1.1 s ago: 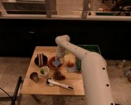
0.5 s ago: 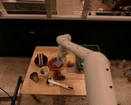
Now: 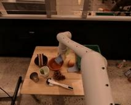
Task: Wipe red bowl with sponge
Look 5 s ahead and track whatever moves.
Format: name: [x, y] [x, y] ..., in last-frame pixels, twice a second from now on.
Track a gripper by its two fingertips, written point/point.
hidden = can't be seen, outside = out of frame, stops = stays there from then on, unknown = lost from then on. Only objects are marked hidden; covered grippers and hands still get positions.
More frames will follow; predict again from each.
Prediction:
blue sponge: [59, 60] [57, 61] [55, 63] [55, 62] [56, 60] [57, 59] [54, 61] [55, 64] [58, 63] [58, 62] [55, 63]
robot's right gripper: [62, 60]/[61, 59] [58, 59]/[58, 59] [56, 62]/[55, 61] [60, 63]/[59, 62] [62, 61]/[61, 60] [60, 59]/[59, 58] [56, 61]/[55, 60] [57, 63]/[57, 63] [61, 63]/[61, 62] [61, 61]/[60, 61] [57, 62]/[57, 62]

